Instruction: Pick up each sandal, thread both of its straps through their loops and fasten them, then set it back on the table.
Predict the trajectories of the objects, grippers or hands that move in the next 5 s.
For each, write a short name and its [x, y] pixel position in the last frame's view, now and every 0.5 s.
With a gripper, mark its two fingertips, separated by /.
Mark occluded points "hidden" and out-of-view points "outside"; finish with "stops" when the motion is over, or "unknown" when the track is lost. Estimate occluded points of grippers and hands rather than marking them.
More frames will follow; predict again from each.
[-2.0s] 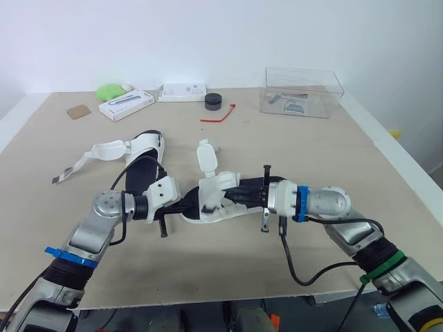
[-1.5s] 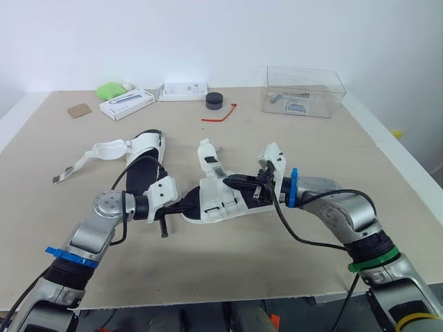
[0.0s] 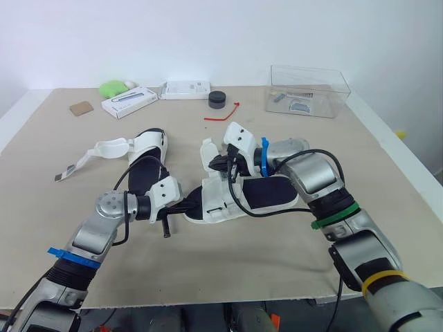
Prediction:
right gripper: [208, 166]/[212, 162] [213, 167]/[215, 163] [217, 168]/[219, 164] [206, 154]/[208, 152] [201, 154]/[204, 154] [187, 145]/[190, 145] [178, 134]/[181, 135] [184, 154]/[187, 155] [182, 167]/[185, 168] [188, 175]/[191, 175] [200, 167]/[203, 167]

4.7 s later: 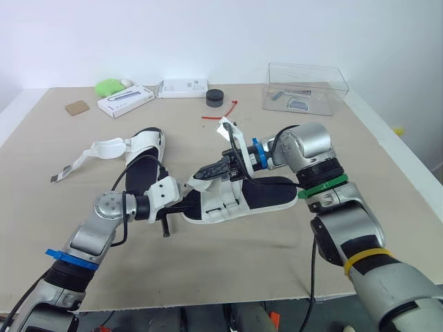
right gripper: [193, 177]/[196, 177] [205, 160]/[207, 161] [208, 177]/[211, 179] [211, 181]/[214, 183] [218, 169]/[220, 172] [222, 165]/[225, 169] [221, 160]/[224, 164] [219, 168]/[221, 174] [233, 180]/[235, 195] [235, 230]/[236, 218] [232, 252]/[234, 231]

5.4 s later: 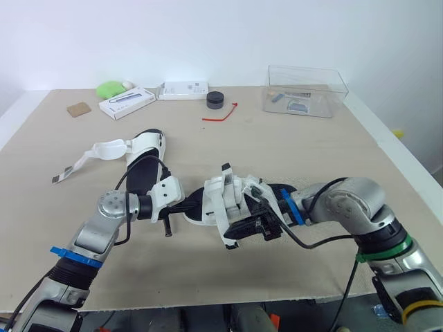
right gripper: [224, 236]/[227, 231] [216, 215]/[219, 212] [208, 194]/[211, 194] [210, 196]/[213, 195] [212, 197]/[215, 196] [210, 196]/[213, 195] [207, 190]/[210, 189] [206, 187]/[210, 186] [208, 188]/[211, 186] [210, 189]/[213, 187] [204, 201]/[208, 199]

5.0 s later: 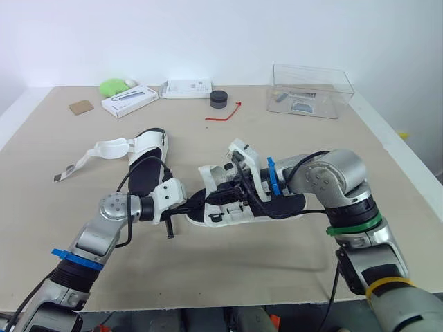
right gripper: [204, 201]/[208, 199] [208, 199]/[212, 197] [211, 207]/[215, 204] [209, 206]/[212, 203] [208, 188]/[211, 185] [211, 199]/[215, 196] [212, 207]/[215, 205] [217, 227]/[224, 216] [221, 241]/[230, 225] [219, 228]/[223, 224] [227, 239]/[231, 231]

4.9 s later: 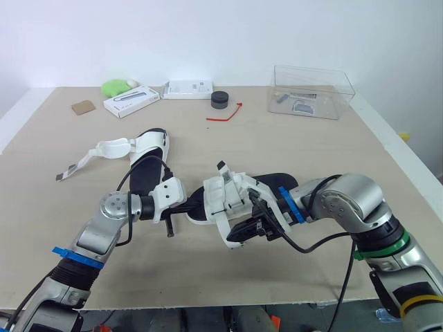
right gripper: [226, 239]/[230, 234] [231, 240]/[233, 219] [223, 202]/[232, 223] [213, 209]/[225, 225] [208, 208]/[217, 217] [208, 201]/[210, 202] [211, 190]/[213, 185] [211, 184]/[218, 167] [207, 184]/[211, 172] [205, 179]/[206, 173] [236, 158]/[243, 133]

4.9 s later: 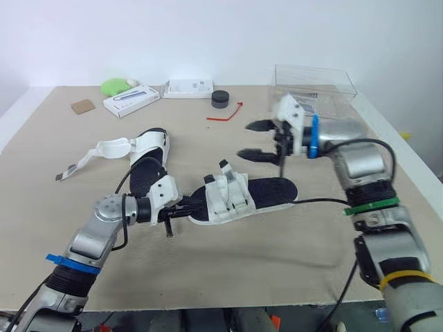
white and black sandal: [240, 198] [231, 197] [224, 197] [252, 169] [283, 157] [292, 164] [287, 163] [284, 163] [286, 163] stops
left gripper: [199, 201]/[201, 209] [192, 197]/[199, 225] [188, 193]/[198, 229] [184, 183]/[196, 216] [186, 178]/[199, 209] [191, 179]/[204, 209] [193, 178]/[206, 208] [189, 176]/[202, 205] [153, 159]/[184, 175] [147, 149]/[173, 157] [154, 142]/[165, 144]
right gripper: [237, 154]/[245, 127] [233, 176]/[234, 156] [227, 183]/[227, 173] [259, 160]/[261, 156] [291, 150]/[295, 146] [298, 154]/[301, 150] [287, 154]/[295, 150] [252, 173]/[267, 154] [214, 188]/[217, 158] [204, 185]/[205, 153] [201, 181]/[204, 148]

